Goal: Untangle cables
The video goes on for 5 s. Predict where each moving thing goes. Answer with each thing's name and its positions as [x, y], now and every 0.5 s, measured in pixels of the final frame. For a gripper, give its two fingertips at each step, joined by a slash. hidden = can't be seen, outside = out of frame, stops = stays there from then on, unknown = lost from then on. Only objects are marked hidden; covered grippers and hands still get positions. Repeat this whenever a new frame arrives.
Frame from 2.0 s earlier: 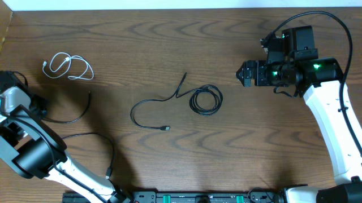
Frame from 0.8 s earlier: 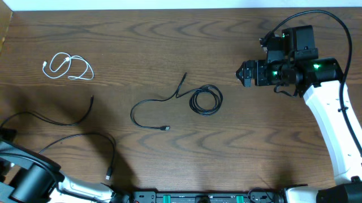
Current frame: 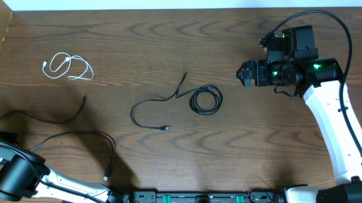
left gripper: [12, 142]/[10, 145] [11, 137]/[8, 141] [6, 126]/[1, 138] [38, 99]/[25, 116] [68, 92]/[53, 108] [84, 93]/[71, 107] [91, 102]/[81, 114] [89, 102]/[76, 118] [112, 87]/[85, 112] [121, 87]/[87, 114] [122, 88]/[86, 115]
right gripper: [236, 73]/[236, 76] [236, 73]/[236, 76] [236, 73]/[236, 76] [231, 70]/[231, 74] [230, 74]/[230, 77] [231, 77]/[231, 80] [231, 77]/[231, 80] [231, 77]/[231, 80] [217, 76]/[218, 81] [205, 85]/[206, 99] [204, 92]/[202, 108]

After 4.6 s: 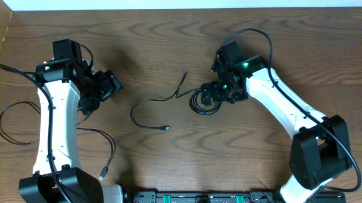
long looped black cable: [187, 102] [187, 102] [187, 102] [186, 100] [192, 90] [218, 74] [240, 59] [239, 82] [232, 83] [232, 78] [232, 78]
left gripper: [122, 88]/[87, 114] [122, 88]/[86, 115] [122, 87]/[85, 116] [122, 87]/[85, 116] [122, 87]/[85, 116] [122, 87]/[85, 116] [122, 87]/[85, 116] [125, 86]/[88, 114] [138, 80]/[102, 109] [195, 82]/[193, 85] [228, 67]/[227, 70]
right gripper: [203, 88]/[204, 104] [204, 94]/[202, 109] [206, 99]/[201, 112] [207, 92]/[207, 97] [212, 51]/[212, 55] [229, 19]/[231, 23] outside [241, 25]/[241, 28] [221, 37]/[221, 40] [222, 21]/[222, 24] [222, 18]/[222, 21]

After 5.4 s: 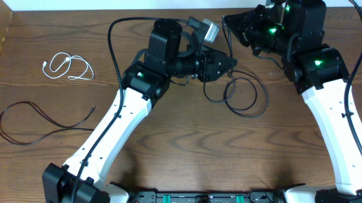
long looped black cable: [232, 78] [232, 78] [229, 71] [210, 62] [201, 59] stops
left gripper: [237, 60]/[236, 64] [235, 55]/[234, 58] [223, 19]/[222, 21] [201, 5]/[200, 7] outside outside outside outside outside outside outside
right gripper: [223, 17]/[223, 20] [224, 18]/[224, 21] [254, 21]/[257, 27] [272, 45]/[277, 53] [280, 55]/[286, 63] stops

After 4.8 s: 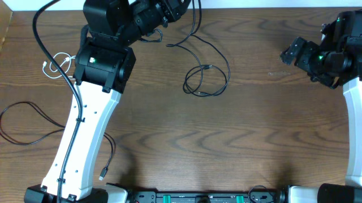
long looped black cable: [203, 60] [203, 60] [203, 60] [201, 59] [192, 54] [161, 43] [121, 32] [103, 32] [91, 34] stops
left gripper: outside outside outside outside outside outside outside outside [20, 7]/[18, 11] [34, 20]/[34, 26] [50, 37]/[53, 46]

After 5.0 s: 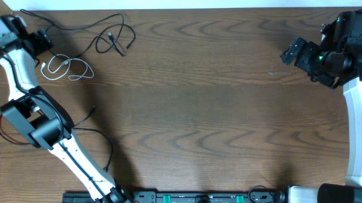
left gripper: [50, 37]/[53, 46] [66, 52]/[63, 57] [50, 34]/[51, 38] [49, 22]/[53, 28] [40, 12]/[49, 18] [27, 8]/[41, 13] outside [72, 30]/[97, 44] [78, 82]/[101, 88] [82, 130]/[106, 123] [90, 129]/[121, 130]

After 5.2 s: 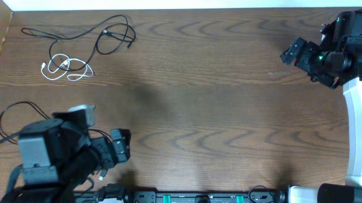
left gripper: [93, 125]/[128, 131] [94, 131]/[141, 138] [109, 114]/[143, 120] [104, 112]/[136, 113] [97, 111]/[128, 110] [93, 113]/[124, 110] [95, 116]/[126, 111] [99, 113]/[132, 112] stops

